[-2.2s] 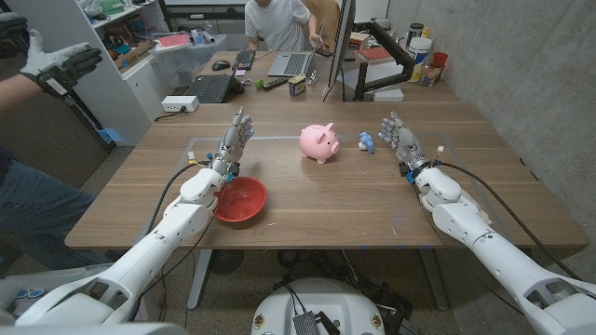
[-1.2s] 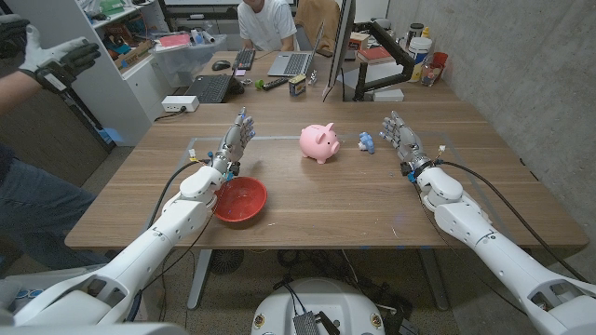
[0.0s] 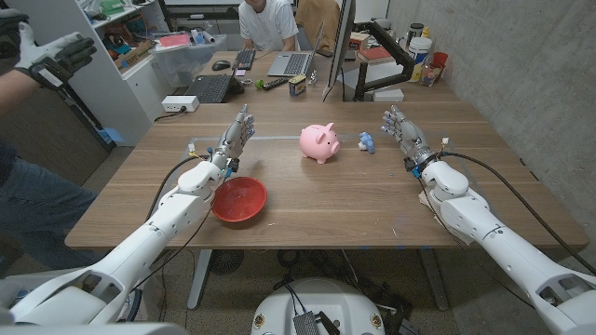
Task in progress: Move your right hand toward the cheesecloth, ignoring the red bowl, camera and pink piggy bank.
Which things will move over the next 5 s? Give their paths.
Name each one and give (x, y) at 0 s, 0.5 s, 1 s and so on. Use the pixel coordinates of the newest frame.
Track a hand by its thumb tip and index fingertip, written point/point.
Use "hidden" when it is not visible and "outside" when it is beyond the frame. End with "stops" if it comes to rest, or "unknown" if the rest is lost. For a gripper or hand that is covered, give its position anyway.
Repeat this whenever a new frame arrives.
right robot hand: (393, 106)/(385, 112) (397, 107)/(388, 113) (399, 107)/(390, 113) (402, 108)/(393, 114) (406, 108)/(397, 114) (410, 109)/(400, 114) (413, 110)/(403, 114) (418, 111)/(408, 114) (421, 112)/(412, 115) (422, 115)/(414, 116) (420, 120)/(414, 117)
gloved human hand on the right: (23, 23)/(80, 33) (17, 22)/(75, 32) (13, 22)/(73, 32) (6, 22)/(67, 30) (1, 23)/(62, 28) (0, 25)/(58, 28) (0, 27)/(55, 29) (0, 30)/(50, 27) (0, 34)/(44, 28) (0, 38)/(40, 29) (2, 41)/(38, 33)

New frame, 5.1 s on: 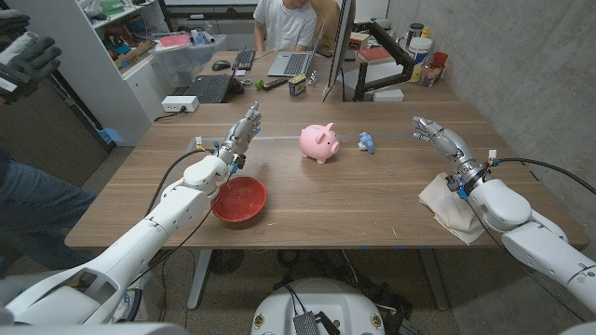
left robot hand: (257, 102)/(259, 113) (259, 104)/(261, 114) (262, 104)/(263, 114) (265, 102)/(265, 112) (267, 100)/(267, 111) (269, 100)/(269, 110) (270, 100)/(270, 110) (272, 100)/(272, 110) (273, 100)/(273, 110) (276, 99)/(275, 109) (277, 98)/(276, 109)
right robot hand: (419, 121)/(413, 117) (419, 123)/(415, 118) (421, 125)/(418, 118) (425, 127)/(422, 119) (428, 129)/(426, 119) (431, 132)/(430, 121) (433, 135)/(434, 123) (434, 138)/(435, 125) (433, 141)/(435, 128) (433, 146)/(436, 131) (429, 151)/(433, 134)
gloved human hand on the right: (2, 42)/(37, 33) (14, 35)/(41, 35) (20, 32)/(43, 37) (19, 34)/(42, 38) (18, 35)/(41, 39) (15, 38)/(37, 41) (13, 41)/(34, 43) (10, 44)/(30, 45) (7, 46)/(26, 47) (8, 50)/(27, 50) (6, 55)/(24, 55)

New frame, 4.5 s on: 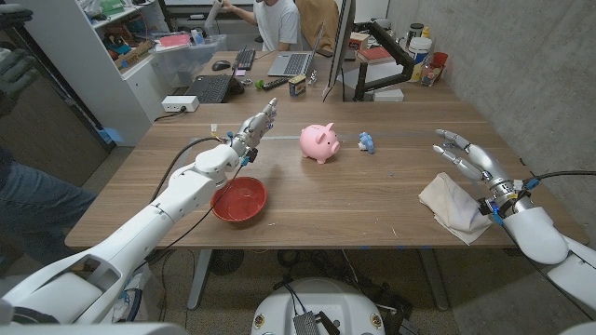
right robot hand: (433, 146)/(436, 131) (429, 151)/(433, 134) (426, 157)/(430, 138) (422, 163)/(426, 142) (422, 167)/(427, 146) (422, 171)/(428, 149) (423, 174)/(428, 153) (422, 178)/(427, 157) (421, 180)/(427, 160) stops
gloved human hand on the right: (8, 50)/(27, 50) (6, 55)/(24, 55) (8, 61)/(27, 61) (11, 67)/(29, 68) (15, 71)/(34, 72) (19, 76)/(39, 76) (23, 81)/(43, 81) (28, 85)/(47, 86) (33, 87)/(52, 89) (37, 90)/(57, 92) (38, 93)/(60, 94)

